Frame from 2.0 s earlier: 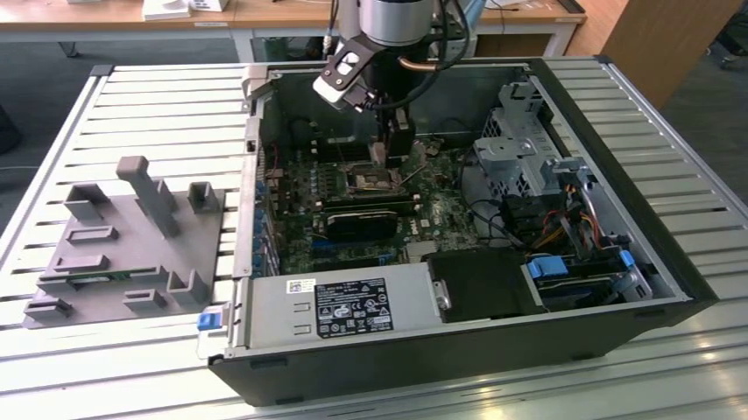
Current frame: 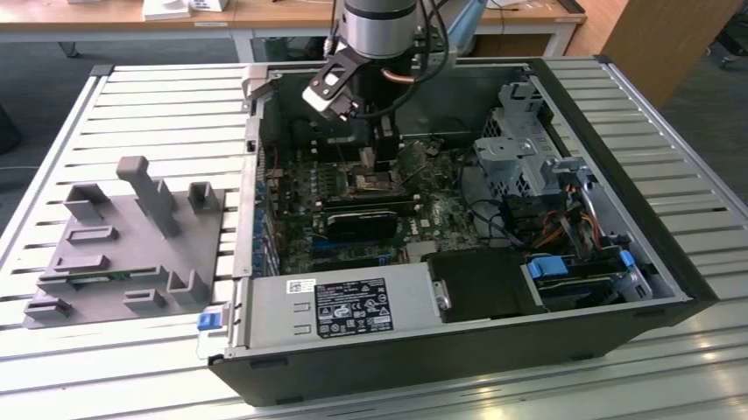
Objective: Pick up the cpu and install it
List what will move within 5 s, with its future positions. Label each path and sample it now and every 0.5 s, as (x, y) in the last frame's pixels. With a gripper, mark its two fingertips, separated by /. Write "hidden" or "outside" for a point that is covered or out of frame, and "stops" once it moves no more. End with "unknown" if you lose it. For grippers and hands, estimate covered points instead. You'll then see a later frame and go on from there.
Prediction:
square silver CPU: (380, 162) (378, 164) (377, 166) (375, 169) (373, 171) stops
gripper: (381, 178)/(376, 157) (379, 180)/(374, 159) (378, 183)/(373, 163) (377, 186)/(372, 166) (375, 189)/(371, 169) (374, 191)/(370, 171) stops

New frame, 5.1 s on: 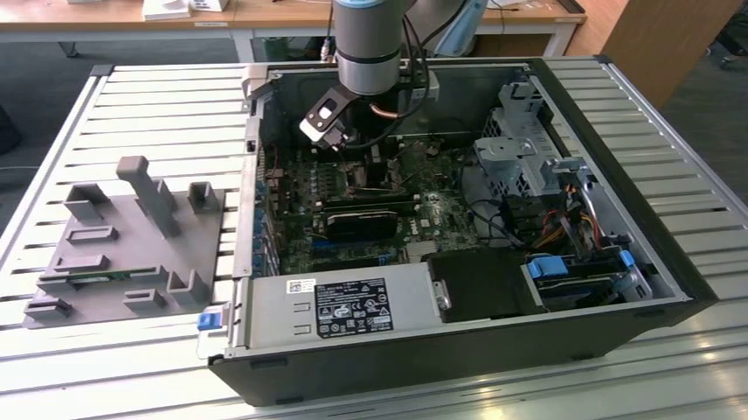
gripper: (373, 196)/(369, 176) (373, 197)/(369, 177) (373, 197)/(369, 177) (373, 197)/(369, 176) (373, 197)/(369, 174) (373, 193)/(369, 170) (373, 189)/(370, 169) (372, 184)/(370, 173) (372, 179)/(371, 176) stops

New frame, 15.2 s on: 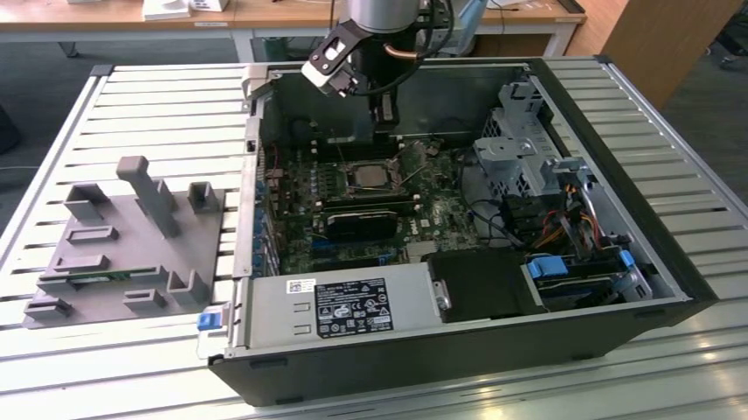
gripper: (380, 148)/(380, 148) (381, 148)/(381, 147) (386, 147)/(386, 147) (388, 146)/(388, 146) (390, 144)/(389, 143) (397, 143)/(397, 143) (408, 142)/(408, 142) (412, 145)/(411, 144) (416, 146)/(416, 146) (420, 147)/(420, 147) (422, 149)/(422, 148)

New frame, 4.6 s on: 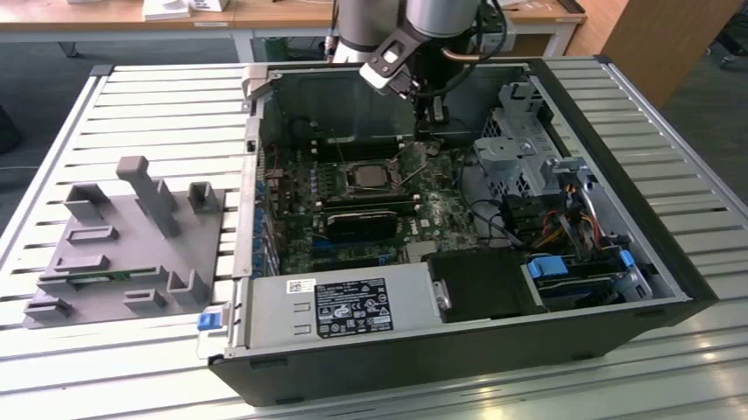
gripper: (421, 147)/(421, 147) (423, 149)/(423, 148) (428, 149)/(428, 149) (430, 150)/(430, 149) (432, 150)/(432, 150) (432, 151)/(432, 151) (433, 153)/(433, 153) (434, 156)/(434, 155) (434, 160)/(434, 159) stops

